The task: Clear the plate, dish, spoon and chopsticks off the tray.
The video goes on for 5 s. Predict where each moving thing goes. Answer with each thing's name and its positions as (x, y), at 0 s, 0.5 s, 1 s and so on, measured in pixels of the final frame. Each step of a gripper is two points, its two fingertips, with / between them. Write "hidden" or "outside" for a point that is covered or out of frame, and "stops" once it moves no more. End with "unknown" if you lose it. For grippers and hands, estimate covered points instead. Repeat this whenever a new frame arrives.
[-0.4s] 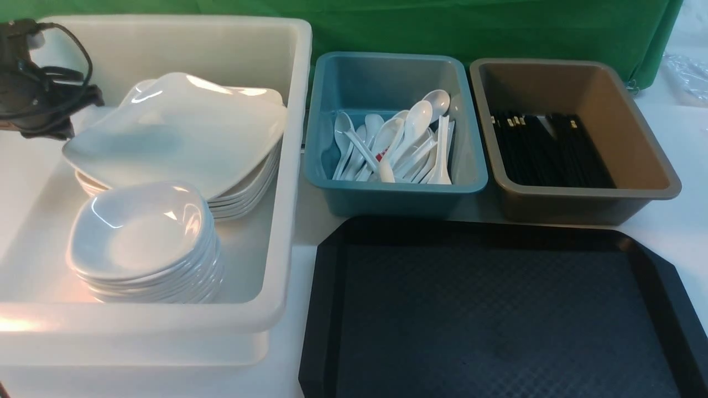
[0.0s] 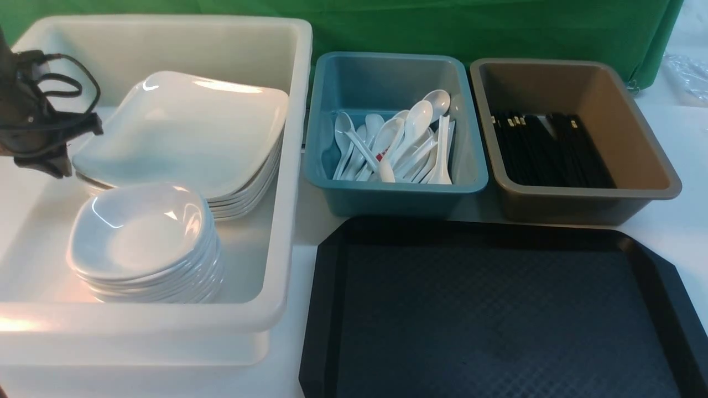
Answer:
robot's left gripper: (63, 169)/(64, 169) (54, 141)/(56, 141) outside outside outside outside outside (4, 317)/(6, 318) (12, 354)/(15, 354) stops

